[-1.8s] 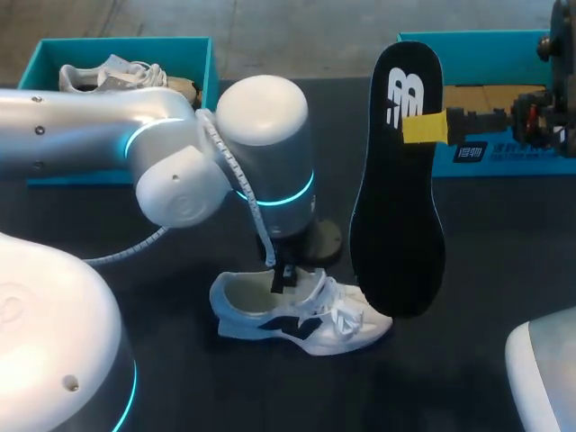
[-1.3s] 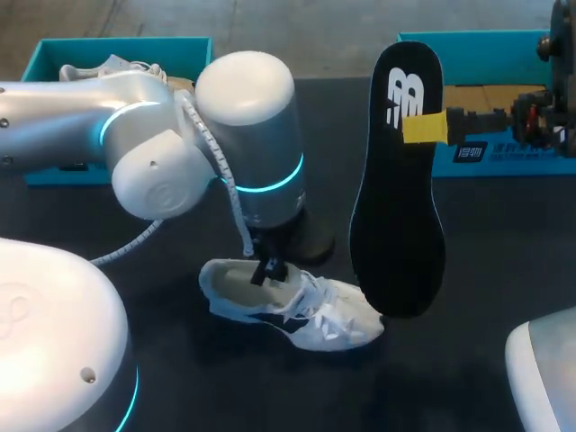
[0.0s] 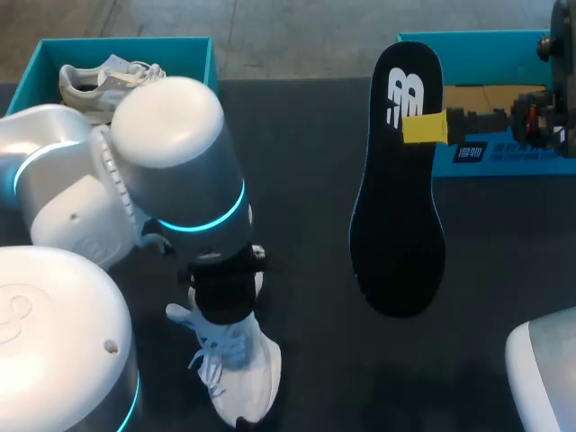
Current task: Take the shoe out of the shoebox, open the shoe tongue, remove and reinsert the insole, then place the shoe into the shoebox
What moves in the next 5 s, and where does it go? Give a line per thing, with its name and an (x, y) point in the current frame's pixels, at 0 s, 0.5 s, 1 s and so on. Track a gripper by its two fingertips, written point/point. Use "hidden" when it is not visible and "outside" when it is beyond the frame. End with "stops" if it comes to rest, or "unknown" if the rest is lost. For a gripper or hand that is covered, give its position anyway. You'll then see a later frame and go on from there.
white sneaker: (230, 337) (241, 346) (252, 355) (261, 353) (269, 349) (275, 346) (274, 344) stops
robot's left gripper: (245, 302)/(242, 302) (254, 315)/(251, 315) (265, 324)/(263, 324) (278, 324)/(276, 324) (292, 323)/(289, 323) (294, 324)/(291, 324) (303, 319)/(293, 320) (327, 298)/(280, 304) (326, 259)/(276, 276) (303, 216)/(258, 243) (270, 189)/(234, 224)

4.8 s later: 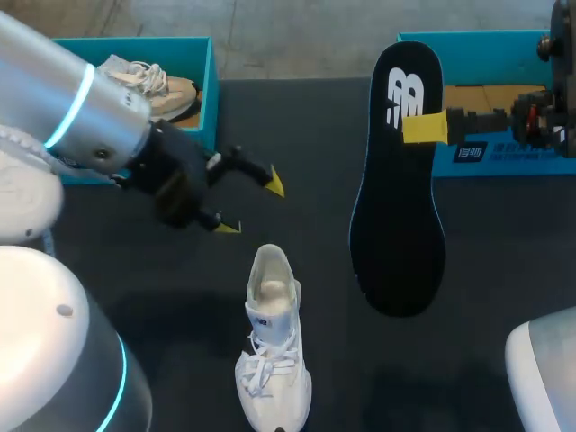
black and blue insole: (399, 183) (399, 183) (399, 183) (397, 180) (389, 168) (382, 155) (373, 145) (363, 138) (353, 131) (345, 127) (338, 135)
robot's left gripper: (279, 192)/(241, 225) (263, 183)/(231, 220) (245, 175)/(232, 206) (248, 163)/(249, 195) (251, 153)/(252, 192) stops
robot's right gripper: (404, 133)/(404, 133) (404, 133)/(404, 133) (404, 133)/(404, 133) (404, 133)/(404, 133) (404, 133)/(404, 133) (395, 112)/(395, 112) (378, 84)/(378, 84) (374, 71)/(374, 71) (361, 67)/(361, 68) (345, 71)/(345, 71) (335, 77)/(336, 78)

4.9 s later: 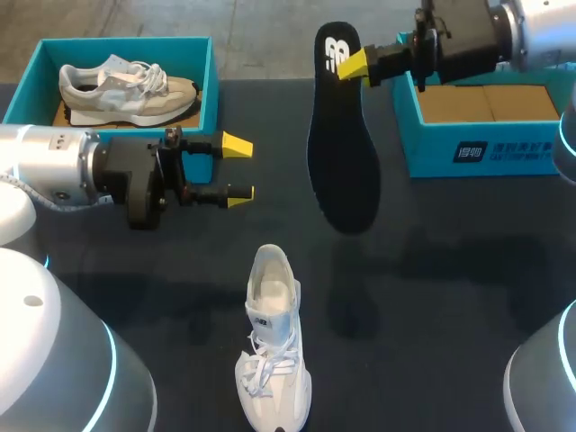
black and blue insole: (342, 132) (320, 146) (311, 144) (302, 147) (294, 151) (292, 151) (292, 151) (292, 151) (293, 150) (293, 149) (293, 146)
robot's left gripper: (251, 152)/(252, 191) (251, 152)/(253, 191) (251, 152)/(253, 191) (251, 152)/(252, 191) (251, 152)/(252, 191) (258, 148)/(261, 183) (277, 147)/(282, 179) (282, 151)/(286, 169) (282, 154)/(284, 169) (288, 157)/(290, 166) (290, 161)/(291, 163)
robot's right gripper: (338, 75)/(338, 76) (316, 90)/(316, 91) (308, 88)/(308, 89) (296, 93)/(296, 94) stops

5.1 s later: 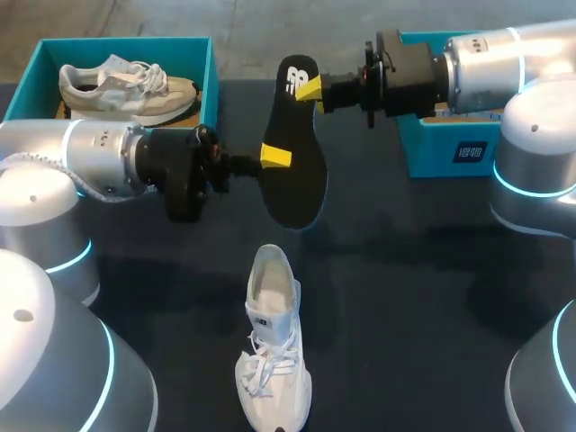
black and blue insole: (293, 145) (294, 149) (276, 144) (256, 142) (242, 142) (233, 144) (223, 144) (223, 144) (229, 144) stops
robot's left gripper: (290, 161)/(291, 163) (291, 160)/(291, 162) (274, 151)/(275, 153) (250, 145)/(250, 148) (232, 146)/(233, 148) (232, 148)/(233, 150) (214, 139)/(214, 142) (219, 140)/(218, 144) (222, 134)/(221, 138) (224, 134)/(223, 137) (226, 121)/(225, 123)
robot's right gripper: (296, 97)/(296, 98) (295, 88)/(298, 103) (292, 90)/(298, 132) (293, 122)/(298, 160) (294, 141)/(300, 179) stops

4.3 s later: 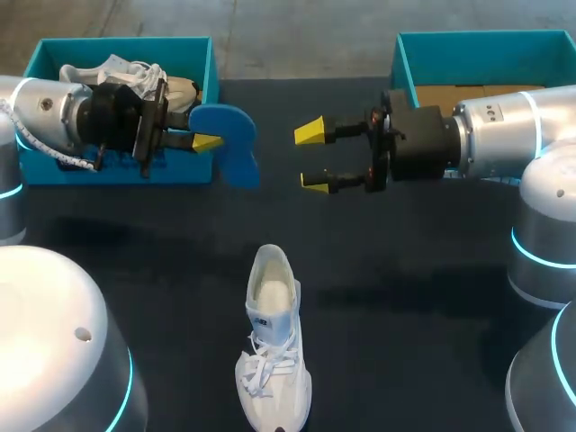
black and blue insole: (229, 142) (229, 147) (229, 151) (231, 158) (234, 165) (235, 169) (236, 173) stops
robot's left gripper: (222, 134)/(222, 137) (228, 128)/(227, 131) (226, 125)/(225, 126) (225, 132)/(223, 131) (231, 136)/(230, 134) (232, 140)/(231, 138) stops
robot's right gripper: (295, 141)/(301, 179) (295, 141)/(301, 179) (295, 141)/(301, 179) (295, 141)/(301, 179) (295, 141)/(301, 179) (295, 141)/(301, 179) (295, 141)/(301, 179) (295, 143)/(304, 179) (290, 124)/(318, 160) (265, 98)/(308, 130) (236, 78)/(295, 102)

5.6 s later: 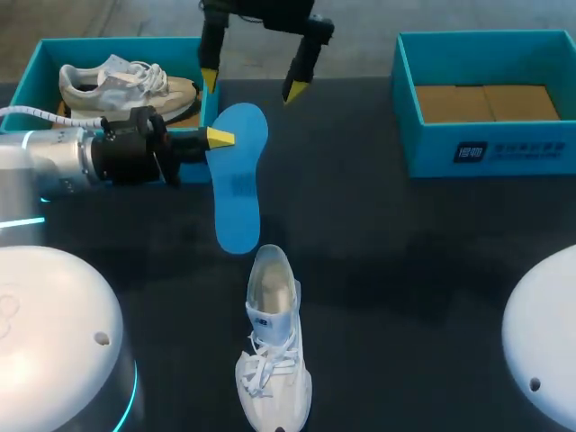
robot's right gripper: (211, 92)/(279, 100) (191, 108)/(261, 108) (186, 111)/(256, 110) (194, 103)/(263, 109) (229, 95)/(294, 110) (251, 97)/(306, 120) (257, 118)/(299, 147) (273, 123)/(298, 156) (287, 127)/(292, 164) (293, 130)/(297, 166) (294, 130)/(298, 167)

